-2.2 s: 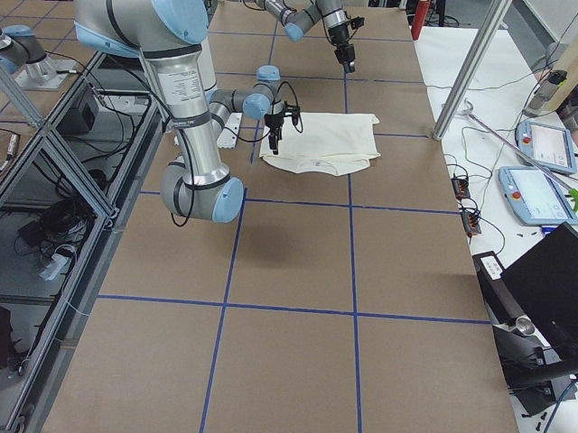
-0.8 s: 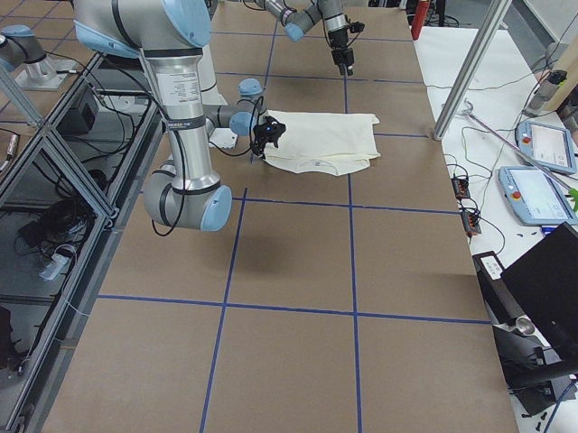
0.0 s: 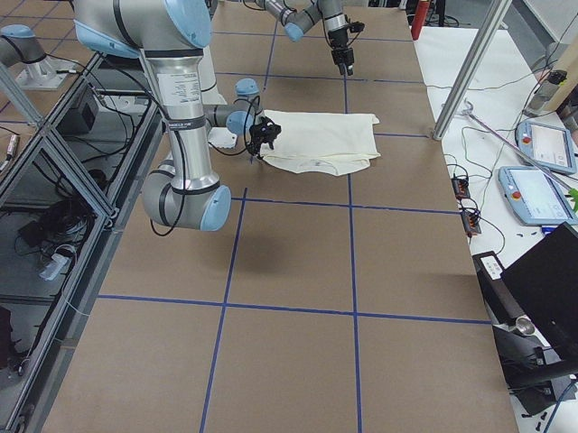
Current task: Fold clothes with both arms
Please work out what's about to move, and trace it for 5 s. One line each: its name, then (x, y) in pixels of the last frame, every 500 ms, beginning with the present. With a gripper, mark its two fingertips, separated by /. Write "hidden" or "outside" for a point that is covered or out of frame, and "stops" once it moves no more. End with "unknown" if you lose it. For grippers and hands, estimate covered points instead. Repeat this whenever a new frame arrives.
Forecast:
robot's left gripper: (343, 75)/(350, 76) (343, 75)/(350, 75) (344, 75)/(350, 75) (344, 74)/(351, 75) (344, 75)/(351, 75) (344, 75)/(351, 75) (344, 75)/(351, 75) (344, 75)/(351, 75) (331, 77)/(338, 77) (282, 95)/(289, 97) (260, 109)/(265, 111)
robot's right gripper: (272, 150)/(260, 159) (266, 154)/(264, 155) (265, 153)/(265, 153) (267, 154)/(263, 158) (270, 151)/(257, 162) (268, 153)/(256, 162) (267, 155)/(260, 161) (264, 157)/(264, 157) (263, 150)/(263, 151) (257, 145)/(257, 145) (256, 145)/(256, 146)

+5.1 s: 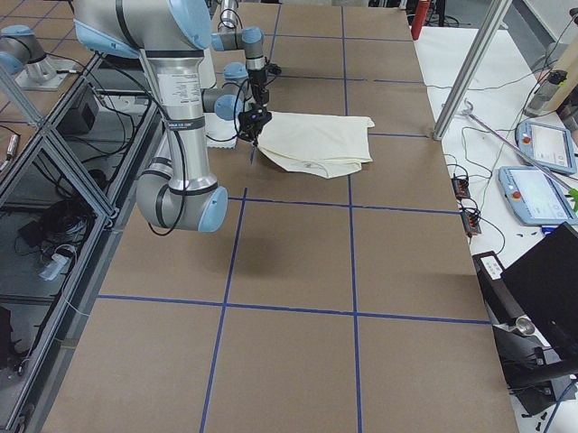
cream T-shirt: (315, 143) (315, 143) (315, 142) (308, 140) (301, 138) (306, 138) (312, 138) (317, 138) (320, 139) stops
robot's left gripper: (260, 109)/(264, 112) (262, 112)/(265, 113) (264, 113)/(265, 114) (263, 111)/(264, 111) (250, 98)/(251, 98) (262, 88)/(262, 88) (293, 88)/(293, 88) (317, 96)/(318, 96) (335, 100)/(335, 100) (343, 97)/(344, 98) (330, 98)/(331, 98)
robot's right gripper: (256, 146)/(256, 146) (256, 146)/(256, 146) (256, 146)/(256, 146) (255, 145)/(255, 145) (248, 136)/(248, 136) (261, 128)/(261, 128) (298, 131)/(298, 131) (324, 140)/(324, 140) (341, 147)/(340, 148) (345, 150)/(345, 150) (347, 149)/(347, 150)

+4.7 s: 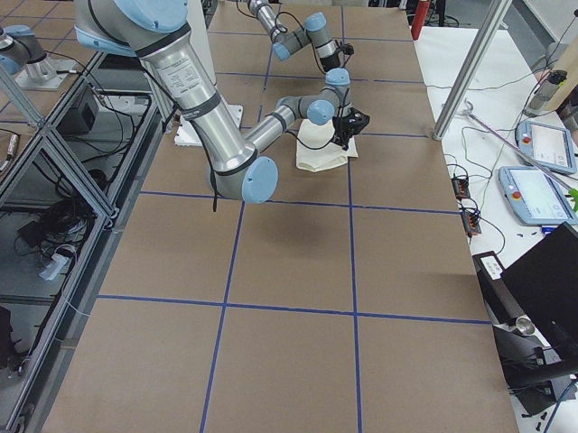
robot's left gripper: (340, 94)/(342, 95) (328, 102)/(328, 102) (318, 112)/(318, 112) (303, 117)/(303, 117) (290, 112)/(290, 112) (299, 112)/(299, 112) (303, 117)/(303, 117) (303, 117)/(303, 117) (304, 114)/(304, 114) (306, 97)/(306, 97) (315, 60)/(315, 60)
robot's right gripper: (346, 150)/(346, 150) (347, 149)/(347, 149) (347, 148)/(347, 149) (347, 149)/(347, 149) (347, 149)/(347, 149) (347, 149)/(347, 149) (347, 149)/(347, 149) (350, 145)/(342, 154) (342, 149)/(330, 165) (332, 165)/(322, 183) (330, 195)/(326, 218)

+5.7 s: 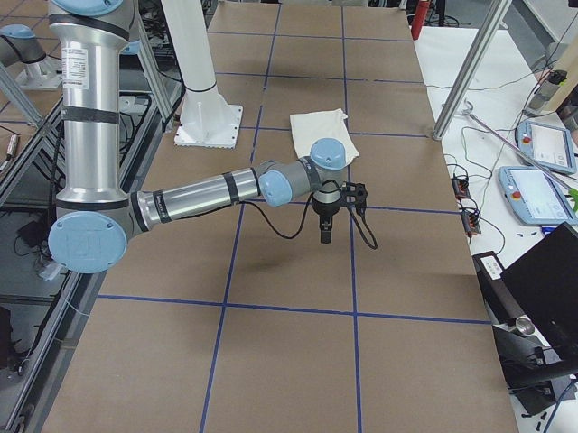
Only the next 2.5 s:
robot's left gripper: outside/(330, 1) outside/(324, 3) (320, 1)/(316, 8) stops
robot's right gripper: (326, 217)/(326, 242) (326, 218)/(325, 243) (324, 220)/(323, 245) (315, 224)/(313, 249) (304, 243)/(297, 270) (300, 256)/(293, 284)

